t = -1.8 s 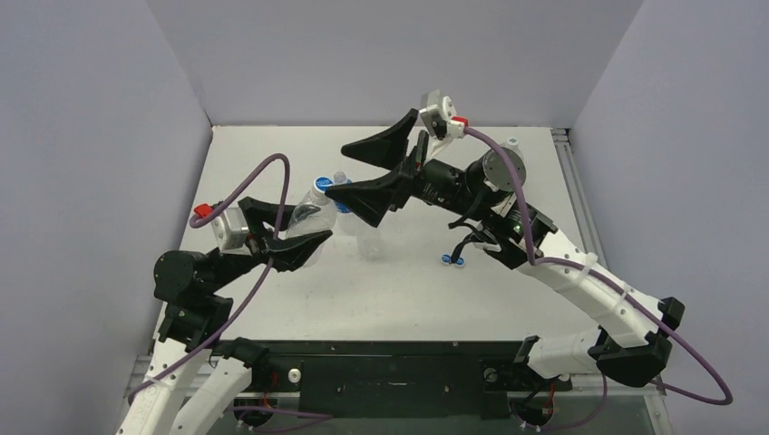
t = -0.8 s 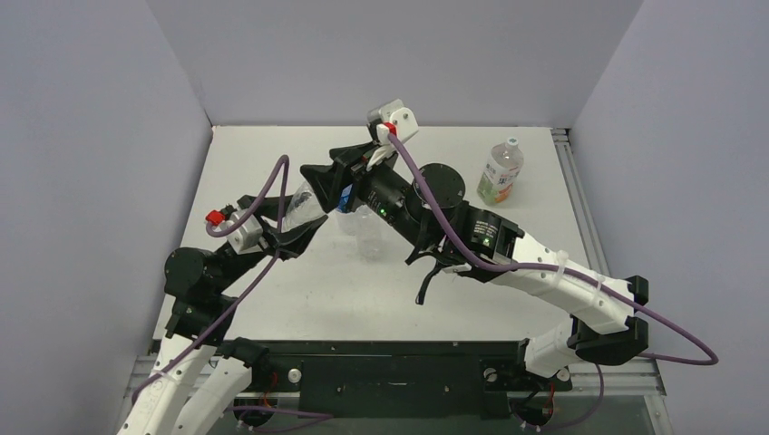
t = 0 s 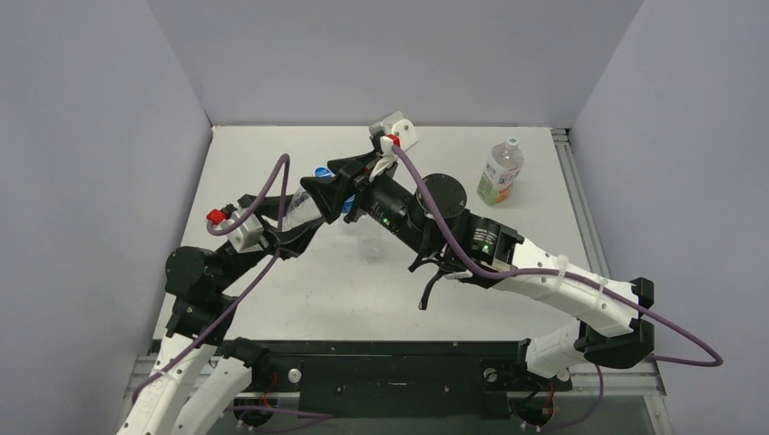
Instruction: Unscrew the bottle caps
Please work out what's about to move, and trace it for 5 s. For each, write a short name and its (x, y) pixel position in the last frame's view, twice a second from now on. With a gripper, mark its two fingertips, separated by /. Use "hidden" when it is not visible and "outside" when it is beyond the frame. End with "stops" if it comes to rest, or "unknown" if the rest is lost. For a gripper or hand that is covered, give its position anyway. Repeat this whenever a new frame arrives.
clear plastic bottle: (300, 213) (303, 212) (309, 215) (315, 226) (322, 247) (324, 250) (320, 241) (311, 227) (302, 215) (299, 210) (307, 213)
blue bottle cap: (322, 174) (322, 172) (328, 177) (335, 187) (341, 205) (349, 209) (341, 197) (330, 186) hidden hidden hidden
robot's left gripper: (312, 193)/(325, 211) (311, 193)/(325, 210) (316, 198)/(329, 215) (325, 210)/(334, 228) (337, 231)/(340, 251) (340, 234)/(341, 253) (335, 223)/(339, 243) (326, 208)/(334, 227) (315, 194)/(328, 211) stops
robot's right gripper: (302, 179)/(326, 164) (310, 173)/(322, 166) (319, 176)/(329, 166) (326, 192)/(331, 179) (334, 214)/(335, 197) (344, 214)/(347, 197) (336, 205)/(342, 176) (341, 154)/(370, 122) (290, 172)/(329, 152) (300, 164)/(322, 155) (306, 166)/(319, 159)

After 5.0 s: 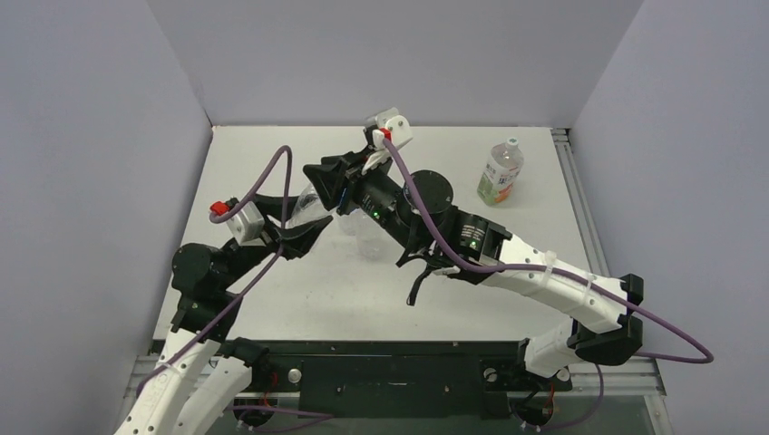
clear plastic bottle: (308, 213) (322, 235) (322, 244) (320, 248) (320, 248) (320, 246) (319, 245) (318, 245) (318, 245) (318, 245) (342, 226)
blue bottle cap: hidden (340, 178) hidden hidden hidden hidden hidden (454, 243) (454, 243) (454, 243) hidden
robot's left gripper: (317, 196)/(330, 212) (333, 221)/(339, 237) (337, 231)/(341, 248) (332, 234)/(337, 252) (331, 233)/(336, 252) (331, 231)/(337, 250) (331, 229)/(337, 248) (331, 229)/(337, 247) (331, 229)/(336, 247) (330, 229)/(336, 248) (324, 214)/(341, 250)
robot's right gripper: (307, 167)/(320, 160) (319, 184)/(322, 171) (373, 131)/(381, 122) (437, 220)/(447, 219) (445, 225)/(455, 227) (445, 234)/(458, 236) (439, 213)/(464, 218) (399, 178)/(421, 155) (340, 217)/(350, 186) (325, 217)/(329, 199) (329, 205)/(335, 194)

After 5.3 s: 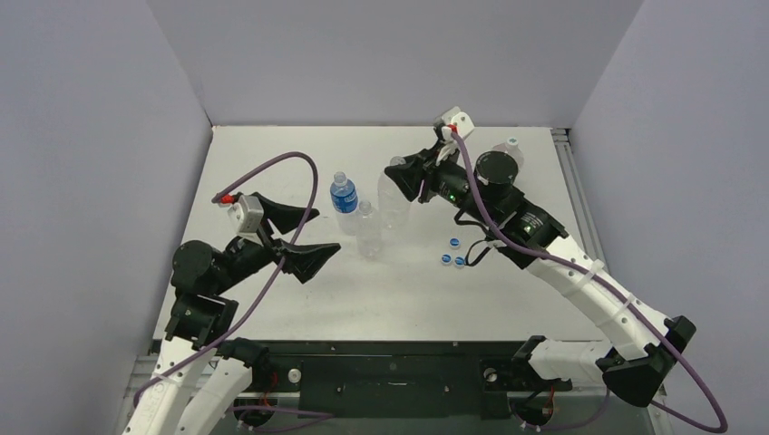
robot's left gripper: (318, 211)/(339, 242) (313, 207)/(337, 238) (310, 209)/(335, 239) (304, 203)/(332, 231) (299, 201)/(329, 226) (299, 200)/(329, 226) (299, 201)/(329, 226) (299, 200)/(329, 225) (300, 200)/(330, 225) (300, 199)/(330, 224) (305, 205)/(333, 232)
robot's right gripper: (387, 169)/(397, 161) (396, 180)/(407, 176) (394, 172)/(405, 170) (393, 177)/(405, 175) (389, 183)/(412, 180) (389, 182)/(421, 178) (416, 149)/(452, 148) (494, 128)/(531, 138) (495, 149)/(530, 155) (499, 147)/(524, 151) (506, 145)/(518, 148)

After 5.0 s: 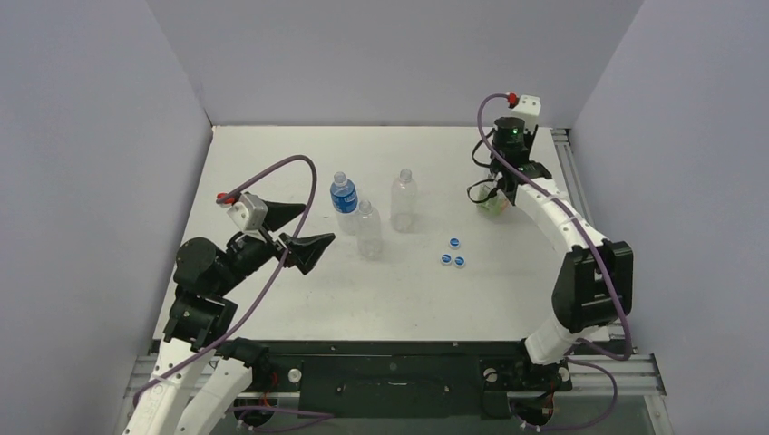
tea bottle with fruit label and white cap: (499, 180) (455, 190) (377, 241) (361, 239) (361, 258) (349, 261) (348, 257) (344, 254) (341, 255) (340, 239) (332, 217)
robot's left gripper: (306, 205)/(334, 232) (317, 212)/(339, 244) (326, 221)/(342, 259) (327, 229)/(342, 269) (334, 240)/(342, 282) (342, 252)/(342, 292) (344, 251)/(344, 284) (344, 245)/(344, 283) (343, 254)/(343, 270) (331, 228)/(340, 250) (320, 208)/(334, 231)
robot's right gripper: (507, 145)/(519, 147) (474, 149)/(487, 148) (389, 193)/(399, 187) (358, 198)/(368, 190) (369, 217)/(370, 203) (350, 219)/(349, 204) (349, 212)/(348, 196) (342, 209)/(344, 192) (336, 208)/(338, 191) (344, 179)/(367, 155) (342, 172)/(365, 162)

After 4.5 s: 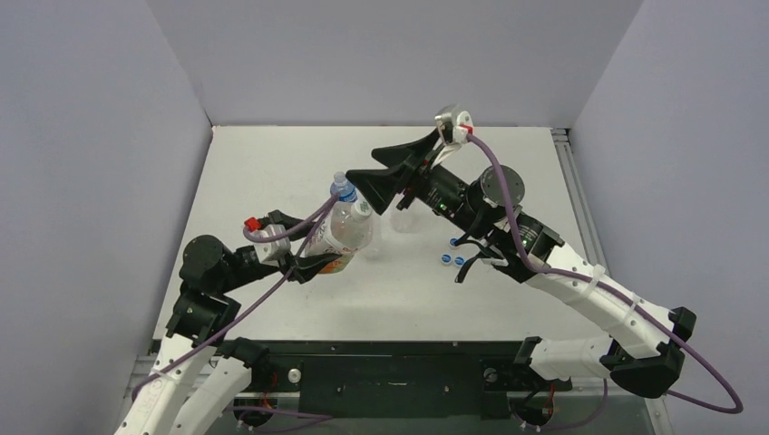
tea bottle with fruit label and white cap: (340, 238) (332, 215) (327, 213) (326, 212) (327, 211) (331, 224) (336, 233) (340, 242) (341, 245) (323, 214) (322, 212)
robot's left gripper: (330, 226)/(340, 249) (318, 206)/(333, 228) (312, 205)/(329, 224) (310, 205)/(328, 224) (310, 206)/(328, 225) (315, 217)/(331, 236) (336, 238)/(342, 263) (344, 254)/(343, 281) (334, 231)/(342, 257) (311, 204)/(328, 226) (310, 204)/(328, 225)
robot's right gripper: (348, 172)/(371, 151) (341, 174)/(365, 164) (341, 173)/(365, 165) (338, 173)/(357, 168) (342, 167)/(353, 164) (342, 176)/(352, 170) (362, 205)/(366, 192) (359, 227)/(358, 211) (364, 215)/(376, 173) (329, 180)/(358, 163) (335, 167)/(357, 157)

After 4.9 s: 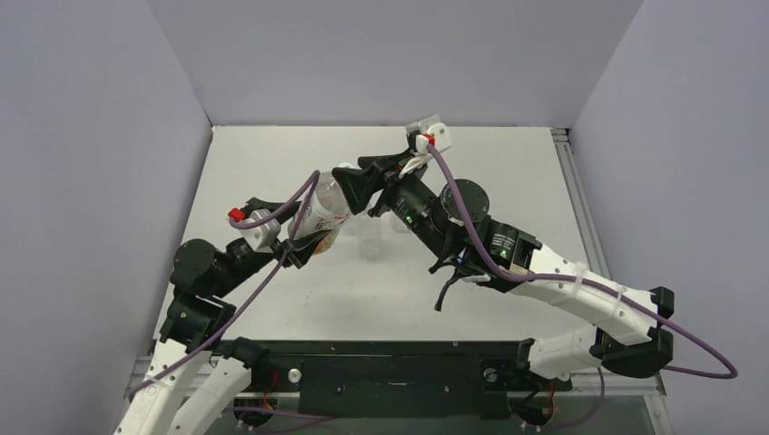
tea bottle with fruit label and white cap: (322, 211) (324, 212) (328, 220) (336, 238) (345, 257) (340, 225) (332, 213) (332, 213) (329, 212) (329, 211) (337, 226)
robot's left gripper: (310, 204)/(328, 225) (310, 204)/(328, 226) (317, 210)/(333, 230) (338, 232)/(343, 256) (342, 247)/(341, 274) (330, 216)/(341, 240) (319, 204)/(335, 227) (318, 204)/(334, 227) (316, 203)/(333, 225) (316, 203)/(332, 224) (328, 214)/(340, 236)
robot's right gripper: (335, 169)/(357, 159) (334, 163)/(347, 158) (331, 160)/(343, 153) (345, 183)/(348, 170) (354, 213)/(351, 196) (366, 169)/(391, 137) (339, 161)/(367, 148) (339, 160)/(363, 150) (336, 163)/(357, 153) (337, 161)/(350, 156) (345, 166)/(352, 156)

